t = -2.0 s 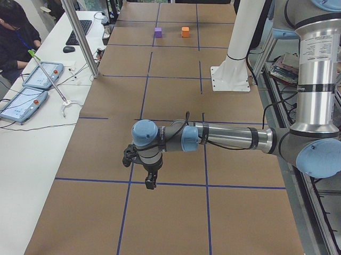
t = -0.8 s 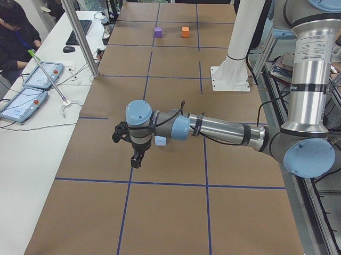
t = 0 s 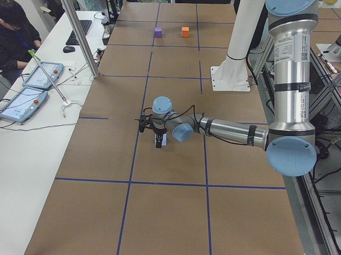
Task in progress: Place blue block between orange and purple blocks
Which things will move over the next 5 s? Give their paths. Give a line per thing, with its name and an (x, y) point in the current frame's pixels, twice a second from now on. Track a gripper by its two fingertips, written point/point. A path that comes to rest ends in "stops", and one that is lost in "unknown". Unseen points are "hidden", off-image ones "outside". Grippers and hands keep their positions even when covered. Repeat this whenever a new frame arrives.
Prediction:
light blue block: (160, 139) (160, 139) (160, 139) (160, 139) (160, 119) (159, 99) (161, 86) (165, 79) (168, 75) stops
robot's left gripper: (158, 146)/(160, 132) (160, 143)/(161, 130) (161, 144)/(162, 131) (160, 146)/(162, 134) (160, 140)/(161, 133) (154, 108)/(155, 102) (162, 85)/(162, 80) (168, 79)/(168, 74) (169, 78)/(169, 73) (163, 75)/(163, 67) (153, 83)/(155, 74)

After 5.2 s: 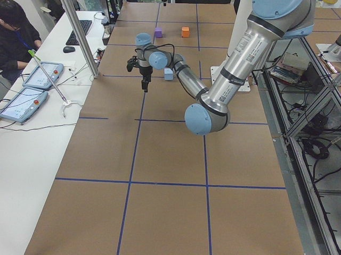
light blue block: (168, 74) (168, 74) (168, 74) (168, 74) (168, 74) (168, 74) (168, 74) (167, 72) (165, 65) (167, 52) (169, 40)
robot's left gripper: (146, 92)/(149, 82) (134, 129)/(140, 117) (147, 171)/(153, 155) (156, 177)/(160, 159) stops
robot's right gripper: (166, 8)/(164, 3) (158, 16)/(157, 11) (160, 30)/(159, 26) (166, 53)/(166, 47) (166, 69)/(166, 62) (166, 75)/(166, 67) (166, 78)/(167, 70) (166, 79)/(166, 74) (162, 69)/(163, 65) (160, 50)/(160, 47) (164, 39)/(163, 35)

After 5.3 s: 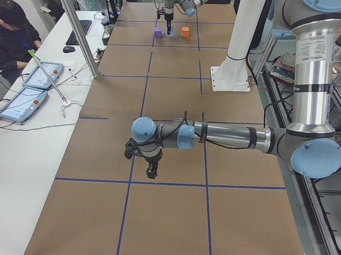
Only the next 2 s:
robot's right gripper: (169, 36)/(168, 33) (172, 35)/(172, 32) (171, 35)/(171, 30) (168, 24)/(167, 19) (172, 10)/(170, 5)

